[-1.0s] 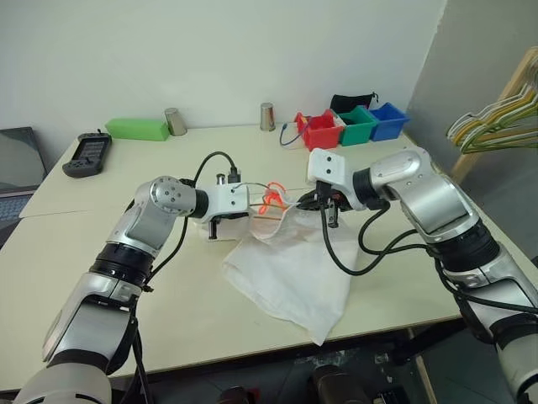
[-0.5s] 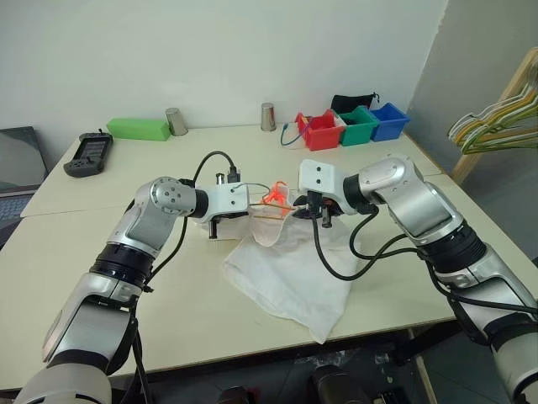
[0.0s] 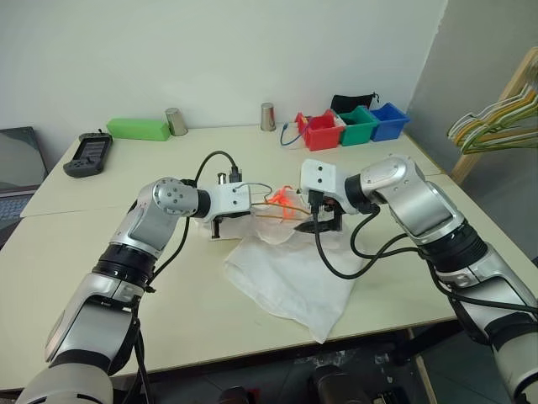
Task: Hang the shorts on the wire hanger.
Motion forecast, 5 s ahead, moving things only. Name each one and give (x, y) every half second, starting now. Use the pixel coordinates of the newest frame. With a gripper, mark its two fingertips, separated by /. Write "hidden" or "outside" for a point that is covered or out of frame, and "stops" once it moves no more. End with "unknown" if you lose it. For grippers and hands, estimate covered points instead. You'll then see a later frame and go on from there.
white shorts with orange drawstring: (288, 257) (288, 257) (289, 257) (289, 257) (288, 256) (288, 252) (287, 250) (283, 234) (289, 210) (351, 184) (402, 191)
yellow wire hanger: (263, 208) (263, 208) (263, 209) (264, 210) (265, 207) (266, 199) (267, 192) (277, 165) (314, 133) (395, 113) (446, 126)
left gripper: (251, 213)/(250, 206) (251, 213)/(250, 206) (251, 213)/(250, 206) (252, 214)/(251, 207) (252, 213)/(250, 203) (245, 216)/(241, 190) (232, 214)/(225, 177) (199, 197)/(183, 165) (241, 193)/(223, 164) (315, 181)/(298, 149) (350, 178)/(332, 144)
right gripper: (294, 228)/(300, 197) (326, 231)/(329, 196) (320, 237)/(321, 208) (314, 231)/(314, 212) (314, 221)/(314, 215) (313, 216)/(314, 210) (315, 211)/(316, 205) (323, 202)/(325, 196) (348, 193)/(351, 187) (409, 192)/(414, 186) (452, 207)/(458, 201)

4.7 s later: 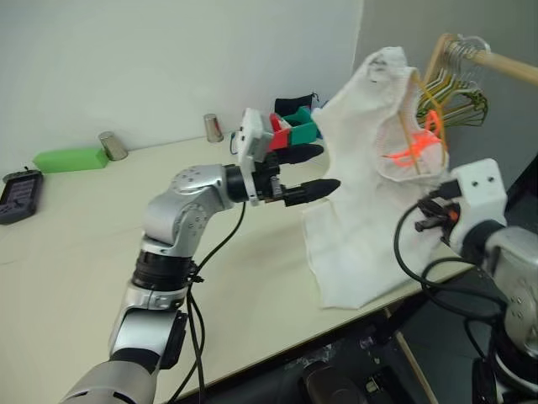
white shorts with orange drawstring: (377, 183) (418, 197) (459, 212) (490, 223) (494, 224) (498, 225) (505, 237) (510, 255) (506, 271) (509, 296) (531, 337)
yellow wire hanger: (423, 115) (461, 133) (500, 151) (531, 165) (534, 170) (536, 174) hidden hidden hidden hidden hidden
left gripper: (340, 183)/(324, 149) (356, 175)/(337, 141) (372, 168)/(349, 134) (386, 162)/(360, 127) (388, 163)/(362, 128) (390, 164)/(364, 129) (389, 164)/(362, 129) (385, 164)/(358, 129) (356, 161)/(328, 134) (308, 163)/(277, 147) (253, 181)/(216, 175)
right gripper: (431, 199)/(436, 193) (466, 212)/(472, 207) (502, 226)/(507, 220) (530, 236)/(535, 231) outside outside outside outside outside (413, 179)/(456, 171) (353, 170)/(389, 163)

